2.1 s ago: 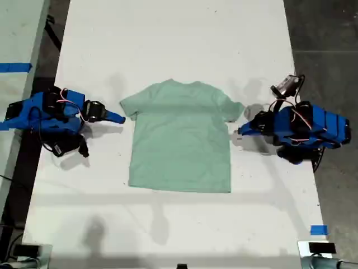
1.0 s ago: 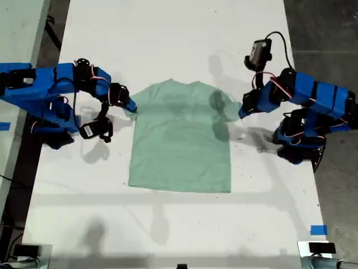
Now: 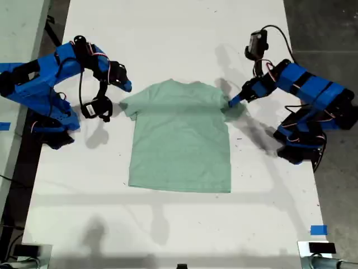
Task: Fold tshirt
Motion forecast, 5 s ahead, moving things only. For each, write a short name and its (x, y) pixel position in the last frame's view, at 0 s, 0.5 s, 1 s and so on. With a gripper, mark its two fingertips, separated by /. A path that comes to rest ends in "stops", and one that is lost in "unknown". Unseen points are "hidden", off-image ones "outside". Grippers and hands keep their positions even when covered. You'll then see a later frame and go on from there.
green t-shirt: (181, 135) (186, 133) (191, 131) (187, 133) (182, 135) (182, 135) (182, 135) (180, 134) (176, 132) (168, 126) (162, 122)
left gripper: (130, 90)/(128, 91) (131, 91)/(129, 92) (131, 92)/(129, 92) (132, 92)/(130, 93) (133, 92)/(131, 94) (137, 93)/(131, 94) (144, 92)/(133, 96) (145, 95)/(135, 99) (140, 99)/(136, 102) (131, 94)/(129, 96) (135, 81)/(133, 84)
right gripper: (229, 105)/(243, 105) (236, 103)/(244, 103) (242, 101)/(244, 101) (213, 110)/(215, 109) (183, 118)/(186, 117) (191, 103)/(202, 103) (197, 97)/(211, 97) (202, 100)/(216, 100) (207, 102)/(222, 101) (210, 103)/(225, 103) (210, 104)/(225, 103)

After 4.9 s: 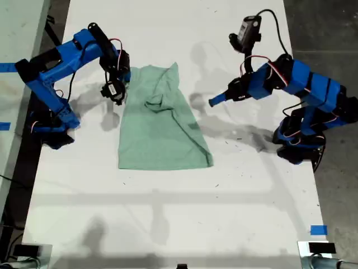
green t-shirt: (161, 121) (164, 124) (164, 124) (164, 124) (164, 124) (165, 124) (167, 125) (163, 124) (162, 123) stops
left gripper: (128, 81)/(126, 83) (151, 89)/(148, 90) (147, 105)/(141, 105) (142, 122)/(134, 120) (141, 125)/(134, 122) (141, 127)/(133, 124) (141, 127)/(133, 124) (141, 127)/(133, 124) (139, 128)/(131, 125) (139, 137)/(127, 134) (137, 143)/(126, 141)
right gripper: (210, 104)/(225, 103) (210, 109)/(224, 108) (209, 125)/(223, 123) (209, 142)/(221, 138) (206, 147)/(215, 144) (205, 151)/(211, 148) (209, 146)/(211, 146) (185, 149)/(189, 148) (171, 155)/(183, 149) (177, 148)/(190, 144) (178, 149)/(191, 144)

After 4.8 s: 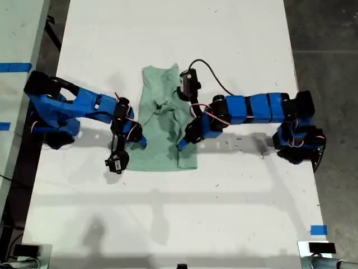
green t-shirt: (162, 123) (155, 123) (158, 121) (162, 122) (163, 122) (163, 122) (164, 126) (165, 136) (165, 125) (163, 109) (162, 106)
left gripper: (144, 146)/(129, 143) (126, 138)/(122, 137) (144, 137)/(141, 138) (160, 145)/(153, 142) (154, 147)/(143, 144) (149, 154)/(137, 150) (150, 166)/(142, 162) (148, 172)/(144, 170) (152, 134)/(150, 133) (158, 91)/(149, 95) (149, 88)/(138, 94)
right gripper: (178, 149)/(191, 144) (178, 149)/(190, 145) (177, 150)/(190, 146) (178, 153)/(190, 148) (177, 154)/(190, 148) (175, 159)/(188, 153) (178, 166)/(188, 160) (188, 167)/(192, 164) (183, 131)/(186, 131) (170, 93)/(181, 95) (188, 91)/(201, 94)

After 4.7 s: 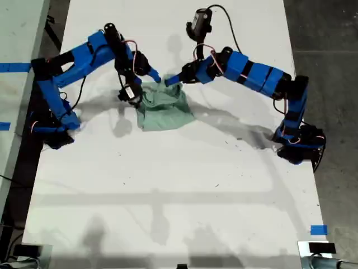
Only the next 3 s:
left gripper: (160, 81)/(145, 88) (142, 94)/(133, 98) (123, 106)/(120, 108) (124, 112)/(121, 114) (128, 114)/(121, 118) (128, 119)/(121, 122) (128, 120)/(121, 123)
right gripper: (166, 83)/(182, 86) (204, 97)/(214, 99) (242, 110)/(246, 111) (189, 103)/(195, 104) (164, 115)/(169, 115) (176, 70)/(180, 71) (214, 77)/(218, 78)

